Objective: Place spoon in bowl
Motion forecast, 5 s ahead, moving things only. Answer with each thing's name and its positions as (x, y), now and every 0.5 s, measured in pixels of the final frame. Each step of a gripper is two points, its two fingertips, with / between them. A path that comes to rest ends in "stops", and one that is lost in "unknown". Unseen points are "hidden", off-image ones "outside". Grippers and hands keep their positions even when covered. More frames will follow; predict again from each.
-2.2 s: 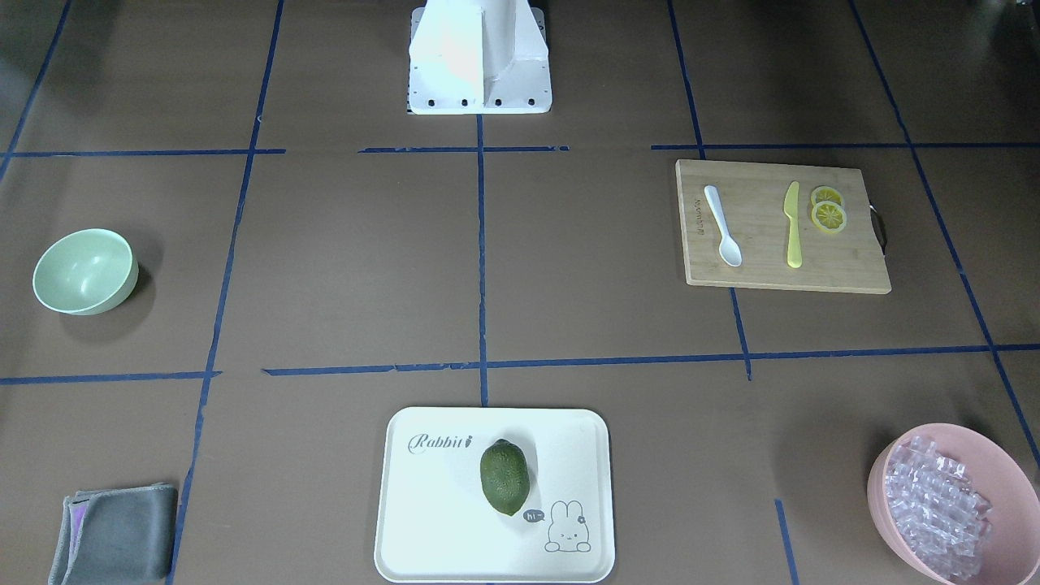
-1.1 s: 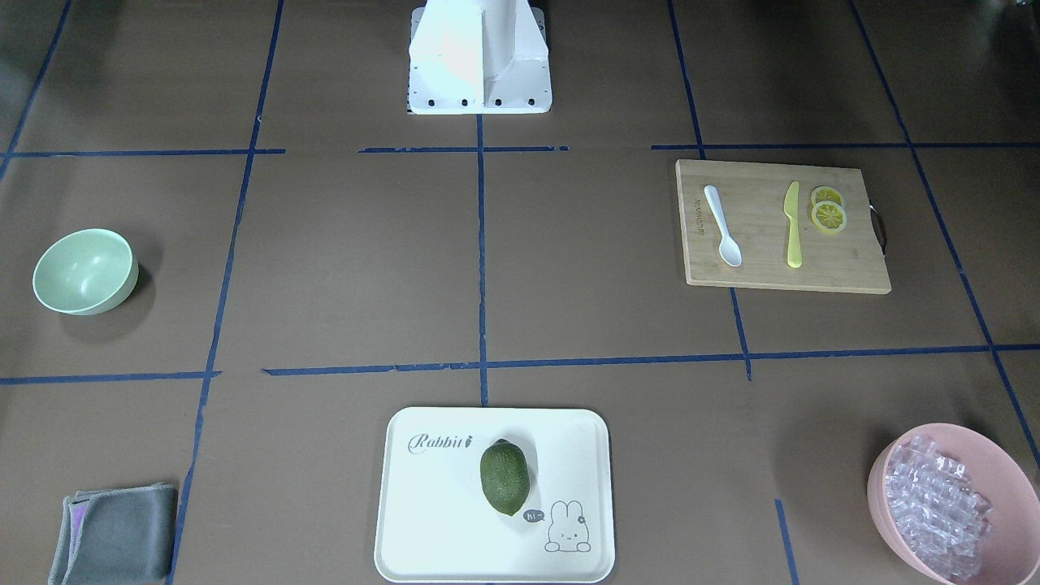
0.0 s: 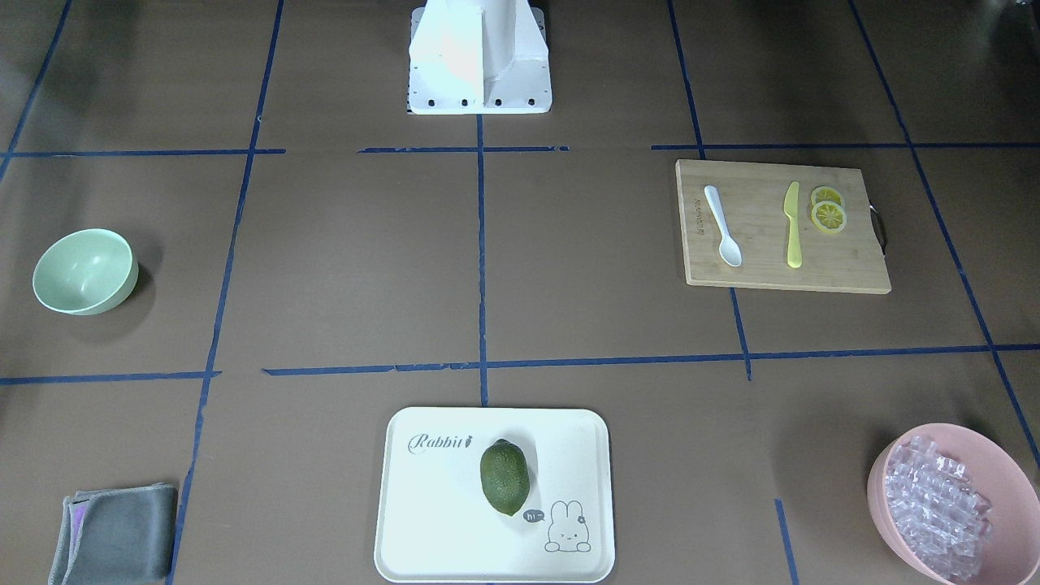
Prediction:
mint green bowl: (85, 271) (85, 271) (85, 271) (89, 265) (95, 257) (101, 249) (207, 237) (351, 225) (441, 237) (496, 247) (493, 250)
robot's right gripper: outside (11, 275)/outside (64, 276)/(8, 280) (72, 280)/(20, 283) (56, 281)/(47, 282) (62, 263)/(59, 264) (136, 257)/(133, 258) (313, 229)/(310, 229) (433, 232)/(430, 232) (458, 248)/(456, 248) (453, 251)/(451, 251)

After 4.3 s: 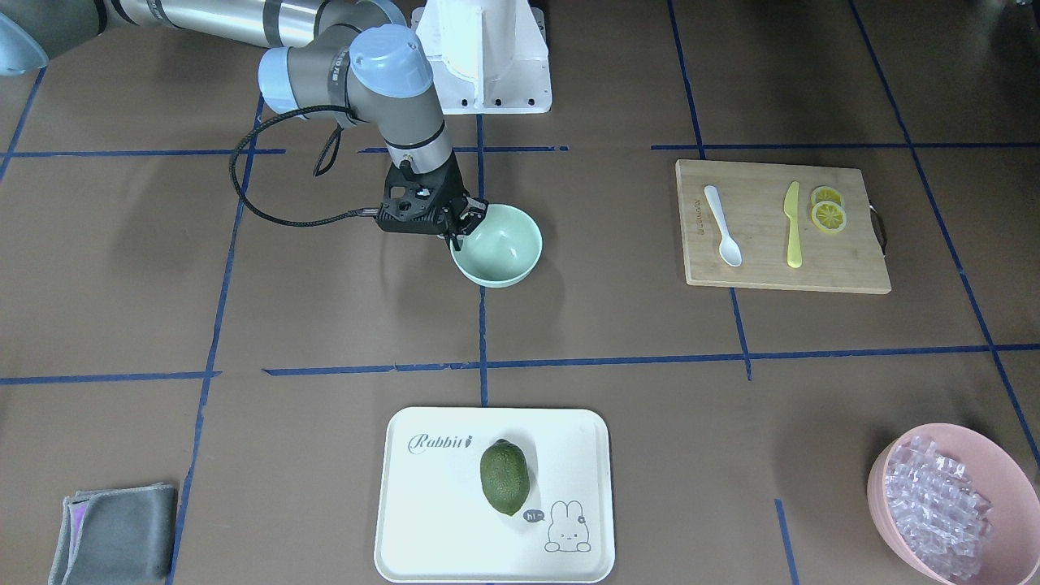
robot's left gripper: outside outside outside outside outside/(981, 211) (909, 196)/(852, 198) (787, 203)/(734, 209) (757, 219)/(707, 226) (748, 229)/(704, 236) stops
robot's right gripper: (457, 246)/(454, 245) (455, 251)/(452, 250) (457, 252)/(443, 251) (465, 246)/(416, 241) (418, 240)/(355, 233) (331, 246)/(260, 244) (228, 258)/(150, 264) (160, 258)/(79, 269) (147, 258)/(67, 270) stops

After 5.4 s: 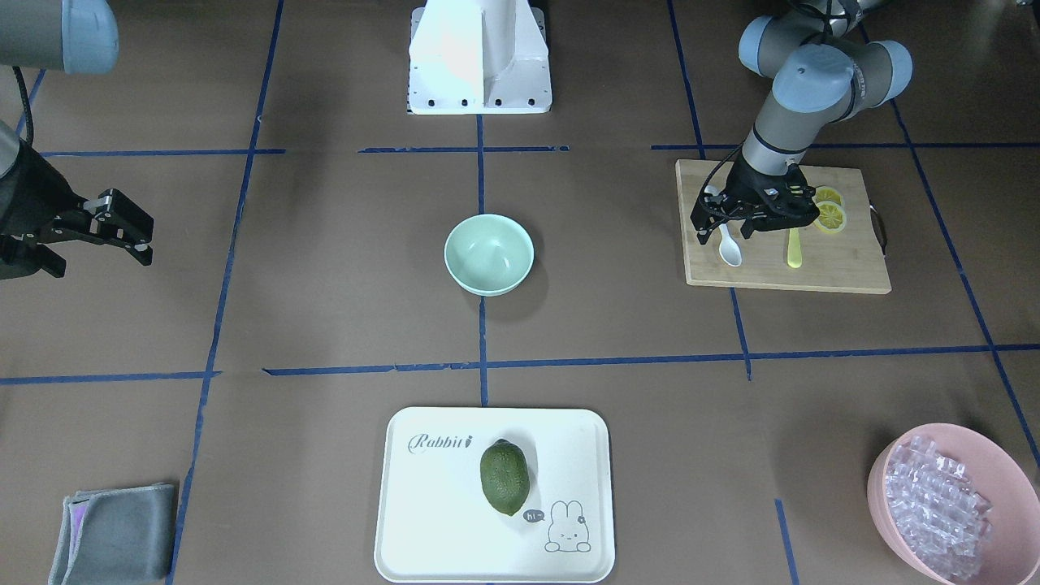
white plastic spoon: (723, 228) (723, 228) (723, 228) (723, 228) (723, 228) (724, 224) (727, 211) (730, 198) (679, 189) (585, 207) (491, 225)
robot's left gripper: (742, 238)/(702, 243) (738, 232)/(698, 237) (740, 229)/(703, 234) (738, 228)/(703, 232) (734, 223)/(702, 226) (735, 223)/(706, 226) (727, 224)/(713, 226) (728, 203)/(719, 205) (681, 157)/(671, 159) (535, 174)/(525, 176) (483, 207)/(473, 209)

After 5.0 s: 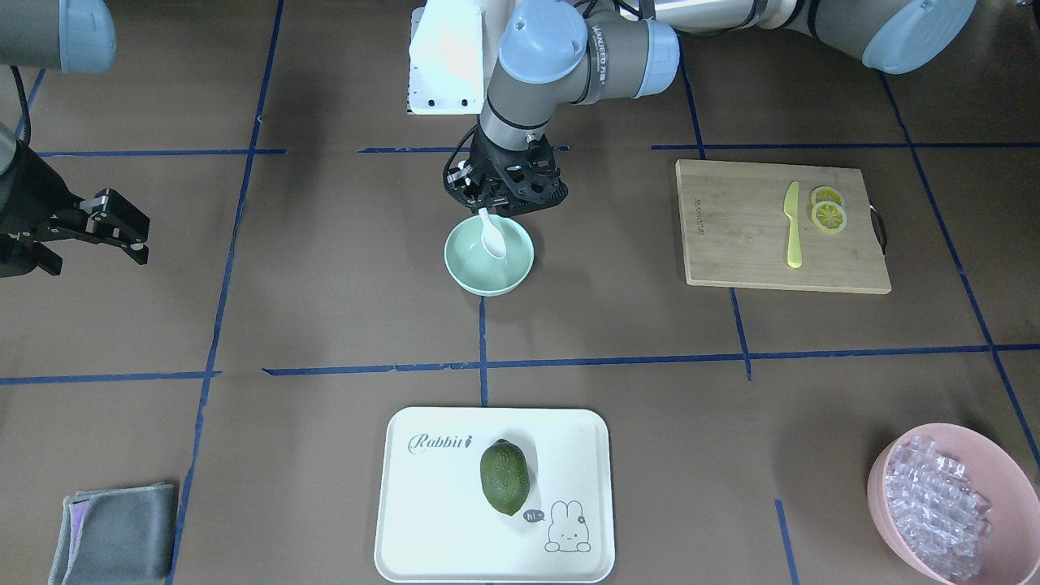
robot's left gripper: (483, 207)/(473, 210) (483, 214)/(472, 216) (508, 207)/(458, 218) (590, 195)/(531, 203) (742, 219)/(679, 222) (937, 228)/(873, 222) outside outside outside stops
robot's right gripper: (143, 258)/(62, 268) (140, 257)/(60, 268) (61, 257)/outside outside outside outside outside outside stops

